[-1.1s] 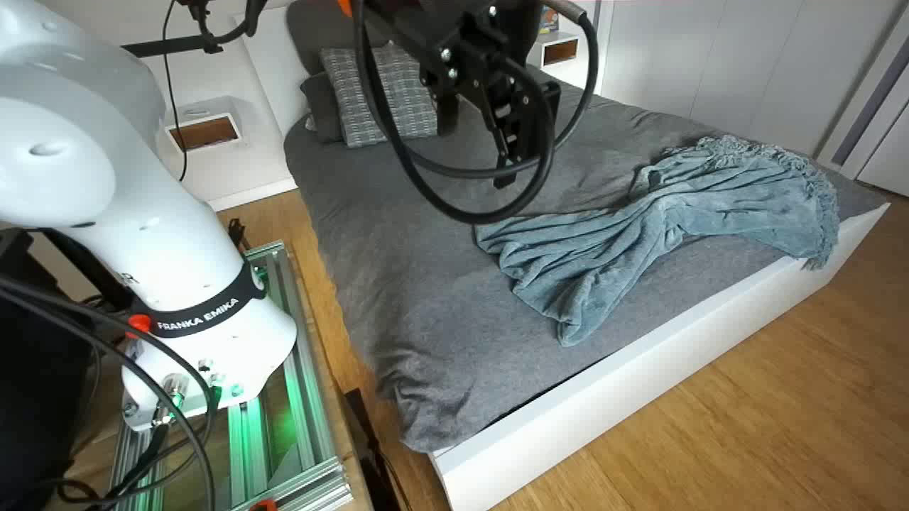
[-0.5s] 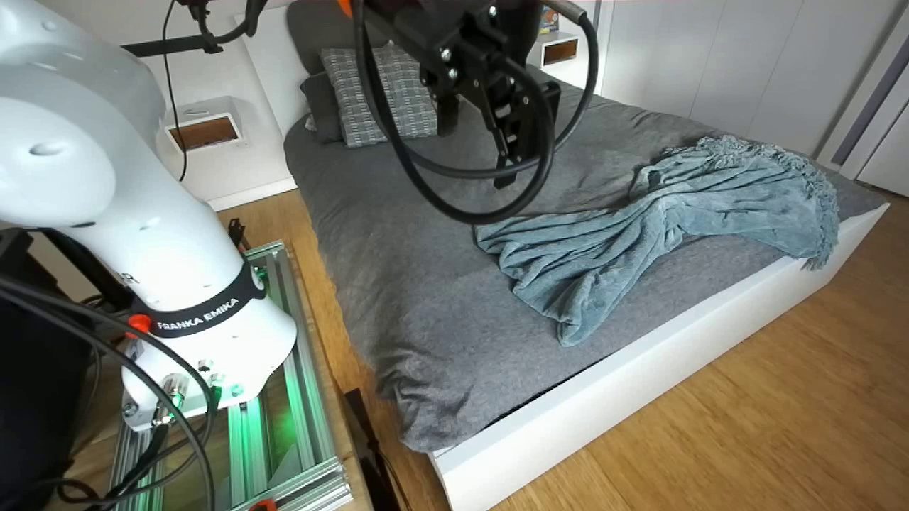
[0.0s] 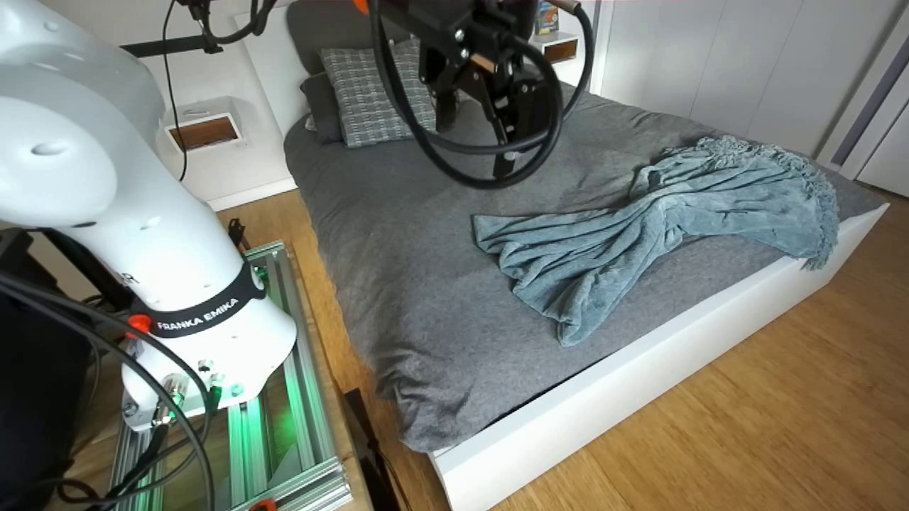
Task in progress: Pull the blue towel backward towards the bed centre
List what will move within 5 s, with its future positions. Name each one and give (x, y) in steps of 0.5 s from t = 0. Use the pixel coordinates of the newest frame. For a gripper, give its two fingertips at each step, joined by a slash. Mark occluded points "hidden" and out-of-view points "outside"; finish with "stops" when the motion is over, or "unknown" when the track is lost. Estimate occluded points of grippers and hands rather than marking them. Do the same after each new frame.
gripper: (502, 174)/(449, 134) (488, 168)/(445, 145) (528, 200)/(490, 183) (571, 225)/(533, 208) (573, 224)/(535, 207) (584, 251)/(548, 234) (600, 279)/(565, 262) (599, 302)/(566, 284) (596, 311)/(569, 296) (580, 309)/(570, 303) (573, 302)/(570, 300)

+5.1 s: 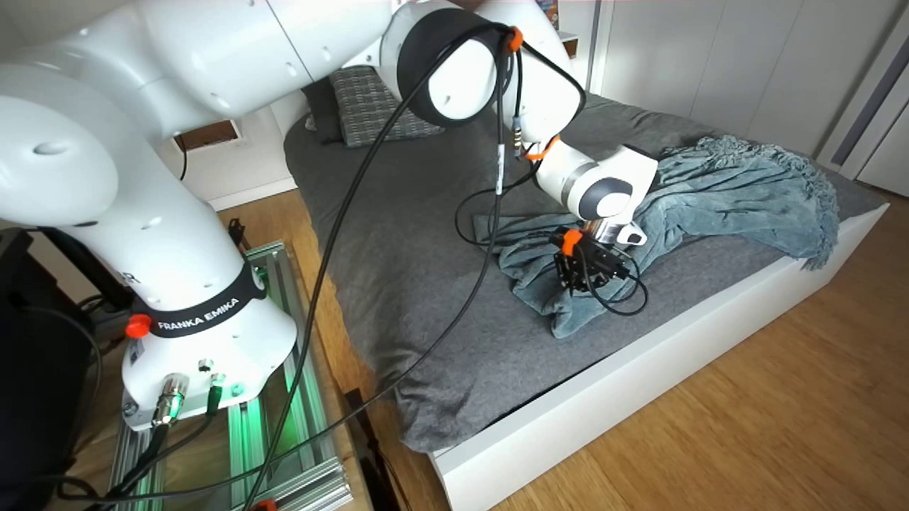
blue towel: (665, 223) (671, 219) (677, 216) (683, 213) (674, 212) (649, 211) (630, 211) (616, 212) (616, 209) (606, 202) (591, 196)
gripper: (571, 298)/(568, 296) (546, 256)/(544, 255) (512, 240)/(509, 239) (505, 238)/(502, 238) (491, 222)/(488, 222) (446, 203)/(443, 203) (412, 204)/(410, 206) (411, 206)/(409, 207) (415, 197)/(413, 198) (411, 154)/(410, 156) (389, 139)/(389, 140)

